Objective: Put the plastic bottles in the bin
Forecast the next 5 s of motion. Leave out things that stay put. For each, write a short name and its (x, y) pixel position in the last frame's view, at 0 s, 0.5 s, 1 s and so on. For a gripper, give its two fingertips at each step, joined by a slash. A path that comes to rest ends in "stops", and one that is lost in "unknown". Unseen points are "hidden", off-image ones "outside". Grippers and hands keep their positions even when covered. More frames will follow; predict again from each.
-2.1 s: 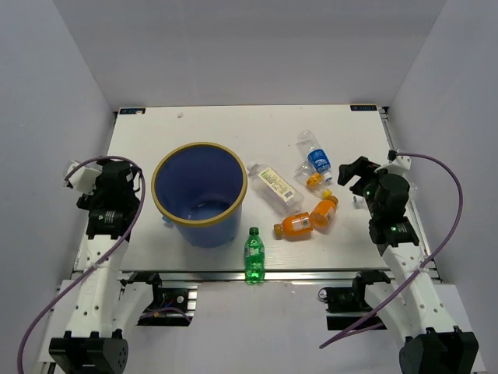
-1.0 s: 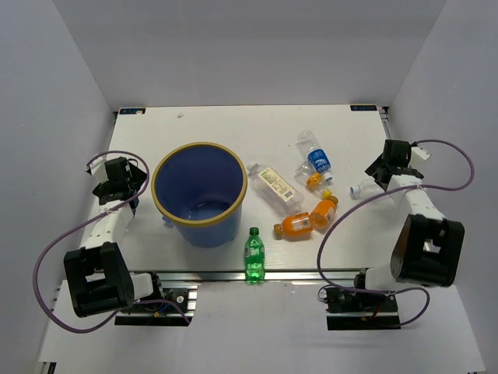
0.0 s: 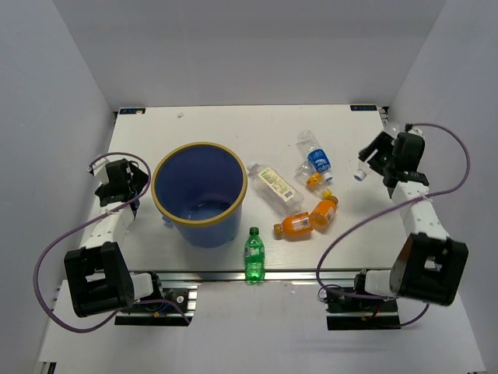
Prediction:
blue bin with yellow rim: (199, 194) (199, 194) (199, 194) (199, 194) (201, 194) (211, 194) stops
clear unlabelled bottle: (379, 150) (247, 141) (186, 168) (207, 200) (196, 203) (198, 204) (198, 206) (198, 205) (197, 204) (194, 200) (196, 199)
blue-label bottle with blue cap: (167, 196) (167, 196) (167, 196) (167, 196) (168, 196) (171, 198) (154, 178) (115, 112) (214, 143) (216, 210) (218, 212)
robot's left gripper: (124, 196)/(140, 177) (128, 195)/(145, 176) (130, 193)/(147, 175) (150, 192)/(166, 177) (167, 196)/(182, 183) (170, 204)/(185, 193) (144, 180)/(154, 170) (123, 111)/(133, 100) (215, 143)/(233, 139) (188, 132)/(213, 125) (125, 155)/(145, 136)
robot's right gripper: (361, 153)/(376, 163) (242, 170)/(246, 148) (182, 186)/(187, 167) (188, 180)/(198, 156) (212, 180)/(223, 157) (229, 186)/(240, 162) (259, 183)/(276, 166) (302, 169)/(327, 164) (297, 188)/(320, 186) (303, 214)/(324, 221) (292, 218)/(310, 230)

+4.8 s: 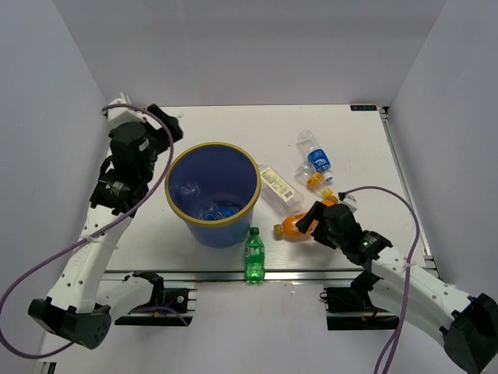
orange juice bottle: (295, 226) (294, 225) (292, 221) (263, 184) (235, 181) (225, 203) stops
green soda bottle: (254, 256) (254, 256) (254, 256) (254, 256) (254, 256) (254, 256) (254, 256) (254, 256) (260, 258) (268, 258) (280, 217)
orange juice bottle: (324, 213) (324, 211) (322, 209) (319, 205) stops
robot's left gripper: (150, 133)/(175, 119) (124, 176)/(141, 155) (122, 178)/(138, 156) (125, 178)/(141, 156) (128, 177)/(144, 156) (129, 176)/(146, 155) (130, 174)/(148, 154) (130, 175)/(148, 155) (126, 176)/(143, 156) stops
robot's right gripper: (297, 223)/(317, 233) (292, 213)/(309, 226) (290, 216)/(303, 225) (278, 158)/(291, 155) (226, 176)/(238, 161) (275, 192)/(292, 175) (261, 259)/(279, 250) (246, 249)/(266, 241) (254, 244)/(273, 241) (260, 246)/(275, 244) (276, 214)/(291, 213)

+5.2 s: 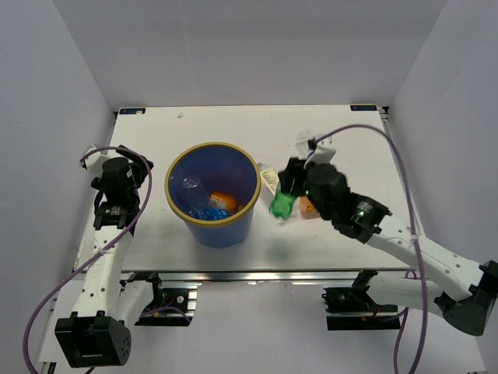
clear unlabelled bottle: (195, 195) (199, 202) (197, 208) (195, 208) (195, 208) (195, 208) (195, 208) (192, 205) stops
orange juice bottle: (225, 203) (220, 206) (215, 209) stops
green soda bottle: (285, 199) (243, 191) (223, 196) (229, 204) (229, 204) (229, 204) (229, 204) (227, 208) stops
large clear bottle with pale label: (277, 191) (277, 191) (277, 191) (277, 191) (277, 191) (277, 192) (272, 110) (223, 176) (214, 179) stops
robot's right gripper: (280, 174)/(296, 172) (206, 143)/(227, 125) (267, 129)/(289, 114) (274, 175)/(293, 166) (264, 191)/(280, 180) (267, 193)/(281, 185) (265, 120)/(284, 108) (203, 179)/(210, 154) (258, 148)/(276, 131) (304, 200)/(329, 193) (311, 217)/(327, 199)

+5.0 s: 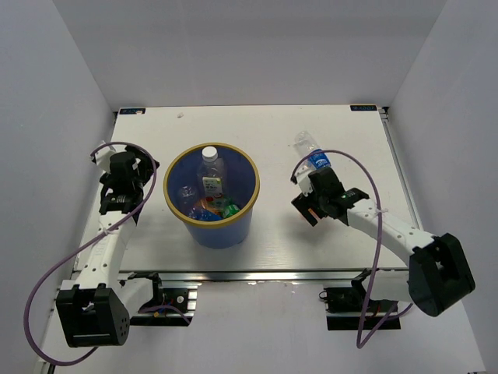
orange juice bottle: (317, 204) (309, 201) (303, 192) (255, 169) (238, 191) (238, 203) stops
small clear bottle with yellow cap: (313, 179) (317, 176) (318, 175) (318, 178) (317, 179) (317, 177) (317, 176) (309, 173) (275, 145) (228, 187) (225, 203)
blue-label bottle with white cap: (314, 155) (314, 155) (314, 154) (314, 154) (314, 155) (314, 156) (314, 155) (314, 154) (314, 162) hidden (308, 165)
robot's right gripper: (310, 215)/(327, 198) (306, 211)/(319, 192) (298, 199)/(307, 188) (271, 155)/(282, 139) (232, 178)/(242, 150) (289, 153)/(309, 139) (309, 179)/(328, 169) (309, 184)/(319, 179) (291, 148)/(302, 140) (224, 189)/(230, 161) (232, 164)/(245, 138)

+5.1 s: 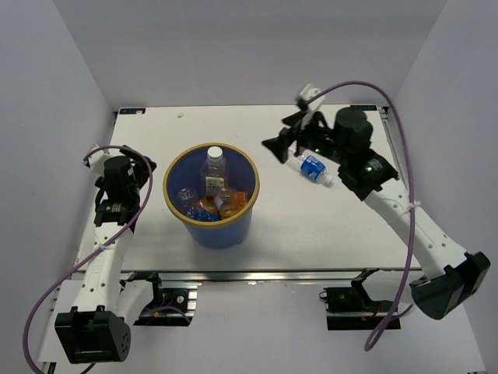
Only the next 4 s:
blue-label bottle with white cap: (308, 165) (305, 164) (302, 169) (295, 155) (248, 139) (206, 166) (208, 185) stops
robot's right gripper: (262, 141)/(280, 121) (301, 147)/(319, 139) (297, 173)/(313, 166) (295, 157)/(306, 151) (238, 159)/(242, 138) (209, 188)/(210, 158) (213, 183)/(216, 151) (287, 171)/(306, 158) (307, 181)/(329, 177)

